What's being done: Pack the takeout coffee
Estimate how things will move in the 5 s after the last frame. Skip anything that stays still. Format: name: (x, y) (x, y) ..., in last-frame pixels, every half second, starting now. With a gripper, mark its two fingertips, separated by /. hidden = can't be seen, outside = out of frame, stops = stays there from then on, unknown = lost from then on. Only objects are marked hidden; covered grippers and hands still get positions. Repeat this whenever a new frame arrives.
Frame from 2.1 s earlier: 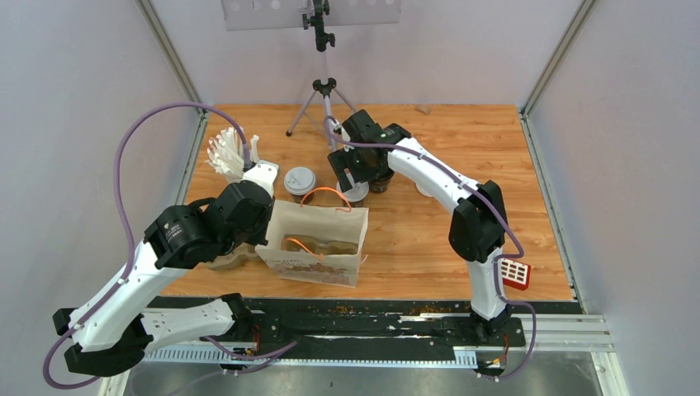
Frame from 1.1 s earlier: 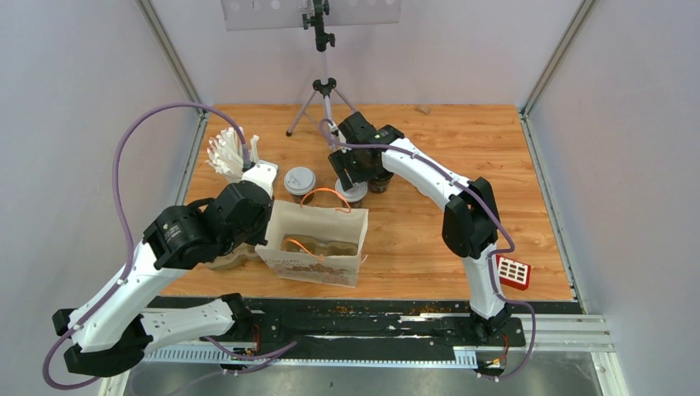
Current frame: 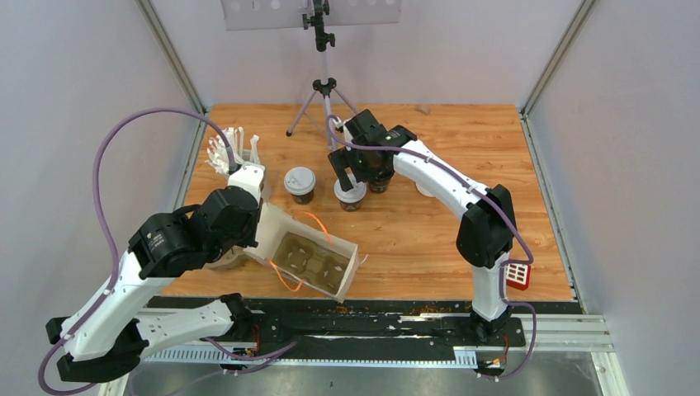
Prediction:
dark coffee cup with white lid: (350, 195) (350, 195) (350, 195) (350, 195) (350, 198) (350, 208) (351, 208) (351, 208) (351, 208) (351, 208) (357, 211)
robot's left gripper: (255, 222)/(255, 222) (254, 223)/(254, 223) (257, 222)/(257, 222) (258, 221)/(258, 221) (265, 219)/(265, 219) (271, 215)/(271, 215) (255, 216)/(255, 216) (262, 220)/(262, 220) (264, 219)/(264, 219) (264, 219)/(264, 219) (277, 217)/(277, 217)
robot's right gripper: (344, 188)/(369, 175) (340, 191)/(365, 177) (337, 188)/(362, 174) (339, 188)/(359, 176) (341, 189)/(361, 177) (349, 201)/(370, 189) (333, 199)/(356, 181) (337, 205)/(360, 186) (338, 206)/(360, 188) (340, 207)/(360, 190) (347, 208)/(366, 193)

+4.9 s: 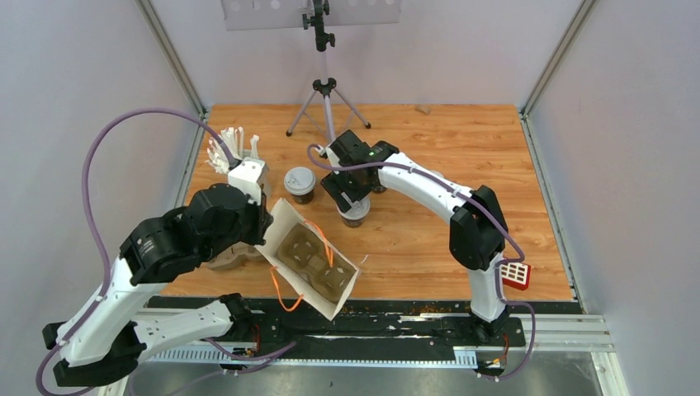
paper bag with orange handles: (308, 259) (318, 258) (326, 238) (334, 225) (348, 215) (351, 216) (351, 220) (352, 219) (357, 221) (362, 223) (367, 227)
dark coffee cup with white lid: (353, 210) (387, 215) (423, 203) (426, 164) (412, 169) (396, 181) (375, 193) (363, 208) hidden hidden hidden
brown cardboard cup carrier: (316, 263) (324, 260) (327, 251) (336, 239) (347, 230) hidden hidden hidden hidden hidden hidden
robot's left gripper: (274, 218)/(274, 218) (294, 210)/(294, 210) (304, 190)/(304, 190) (314, 176)/(314, 176) (319, 170)/(319, 170) (315, 179)/(315, 179) (302, 197)/(315, 195) (282, 194)/(304, 196) (281, 215)/(300, 219) (314, 211)/(314, 211) (330, 201)/(330, 201)
robot's right gripper: (344, 208)/(363, 192) (376, 212)/(397, 199) (411, 199)/(436, 188) (425, 163)/(454, 150) (415, 168)/(439, 155) (413, 178)/(432, 162) (381, 194)/(401, 175) (355, 235)/(369, 205) (353, 260)/(362, 226) (355, 255)/(368, 223) (362, 239)/(374, 208)

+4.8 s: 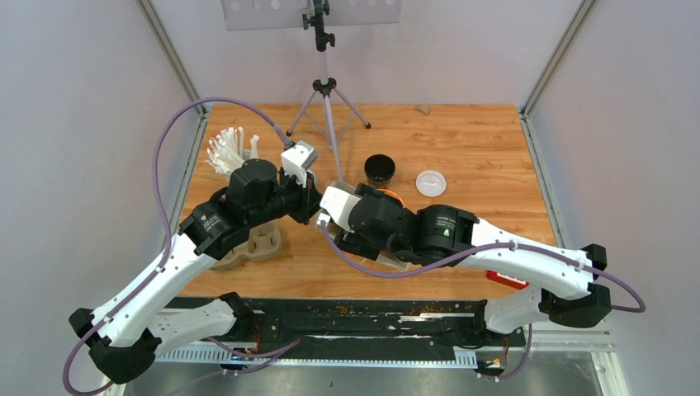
robot's left gripper: (328, 200)/(328, 200) (318, 210)/(327, 216) (317, 226)/(329, 236) (321, 230)/(322, 230) (315, 227)/(317, 228) (310, 234)/(321, 241) (315, 241)/(319, 243) (323, 246)/(323, 246) stops
robot's right gripper: (360, 235)/(373, 204) (368, 250)/(378, 219) (362, 253)/(372, 222) (355, 241)/(365, 212) (353, 231)/(364, 203) (358, 251)/(366, 222) (356, 253)/(363, 223) (370, 255)/(370, 225) (380, 245)/(378, 216) (378, 243)/(375, 215) (372, 247)/(366, 220)

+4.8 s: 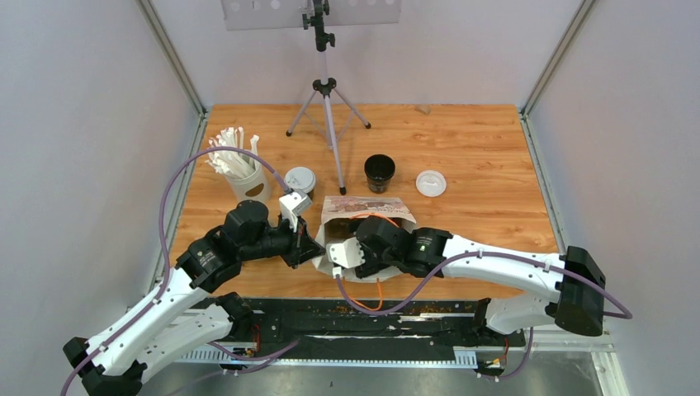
robot's right gripper: (373, 249)/(368, 221) (372, 244)/(367, 217) (382, 243)/(377, 216) (383, 244)/(377, 217) (379, 242)/(373, 215) (379, 241)/(374, 214) (379, 238)/(375, 212) stops

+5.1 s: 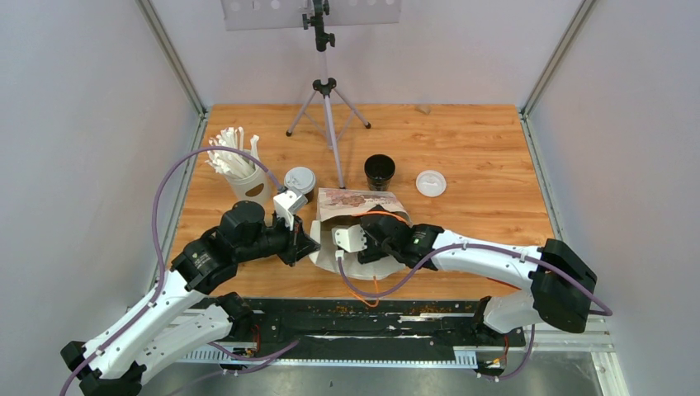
paper bag with orange handles: (362, 233) (362, 234) (365, 237) (369, 239) (372, 234) (370, 227) (368, 218) stops
brown cardboard cup carrier: (359, 219) (360, 220) (366, 225) (369, 227) (370, 228) (368, 231) (368, 232) (368, 232) hidden hidden hidden
robot's left gripper: (320, 246)/(320, 246) (321, 245)/(321, 245) (323, 245)/(323, 245) (328, 242)/(328, 242) (329, 240)/(329, 240) (327, 234)/(331, 237) (309, 205)/(327, 213) (311, 196)/(329, 203) (311, 190)/(329, 197) (286, 184)/(306, 189) (262, 188)/(288, 191)
robot's right gripper: (379, 237)/(376, 207) (382, 240)/(378, 208) (387, 248)/(383, 215) (389, 253)/(385, 219) (383, 249)/(381, 217) (379, 244)/(379, 215) (373, 229)/(376, 201) (373, 217)/(378, 190) (376, 202)/(387, 172) (384, 187)/(404, 158) (359, 157)/(390, 134)

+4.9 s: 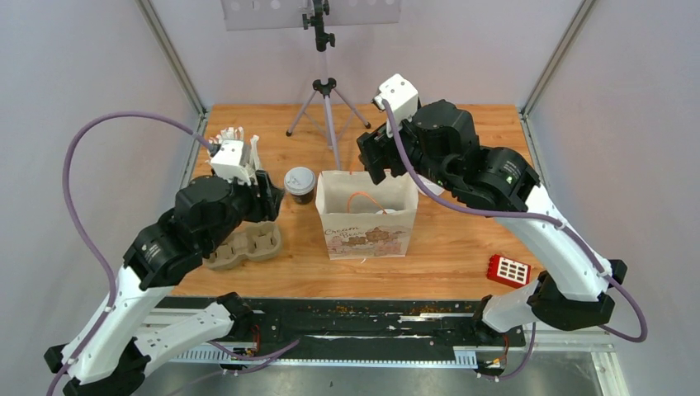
dark coffee cup with white lid: (300, 185) (300, 185) (300, 185) (300, 185) (301, 186) (302, 205) (303, 229) (305, 247) (306, 254) (307, 259) (304, 262)
robot's left gripper: (262, 187)/(286, 190) (270, 182)/(299, 185) (288, 169)/(315, 175) (284, 170)/(310, 178) (286, 175)/(311, 184) (287, 178)/(310, 186) (280, 195)/(304, 203) (285, 245)/(309, 255) (286, 253)/(311, 261) (288, 249)/(314, 256) (283, 258)/(309, 265)
robot's right gripper: (362, 155)/(392, 133) (386, 172)/(421, 148) (418, 179)/(455, 156) (414, 179)/(452, 155) (413, 180)/(450, 155) (412, 182)/(450, 156) (404, 192)/(440, 167) (405, 193)/(440, 169) (419, 199)/(453, 177) (414, 204)/(448, 184) (420, 205)/(453, 185)

